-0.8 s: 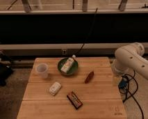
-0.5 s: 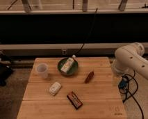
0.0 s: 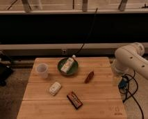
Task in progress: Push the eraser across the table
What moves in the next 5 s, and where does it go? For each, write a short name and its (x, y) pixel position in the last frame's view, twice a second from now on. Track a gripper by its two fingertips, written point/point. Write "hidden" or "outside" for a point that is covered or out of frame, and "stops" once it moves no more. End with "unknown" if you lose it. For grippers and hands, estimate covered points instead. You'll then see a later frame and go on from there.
robot's right gripper: (114, 86)/(110, 69) (114, 86)/(110, 69) (114, 86)/(109, 70) (108, 91)/(103, 74) (104, 97)/(97, 80) (101, 102)/(93, 85) (99, 103)/(91, 86) (98, 104)/(90, 88) (95, 102)/(90, 92) (93, 99)/(92, 97) (90, 101)/(90, 100)

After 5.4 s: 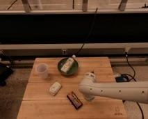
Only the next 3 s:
black eraser with orange label: (75, 100) (75, 100) (73, 100) (71, 100) (69, 99) (66, 99) (63, 98)
robot's right gripper: (89, 102)/(88, 100) (85, 103)/(84, 101) (80, 103)/(79, 102) (77, 104)/(76, 102) (75, 104)/(74, 103) (72, 103)/(71, 102) (68, 103)/(67, 102)

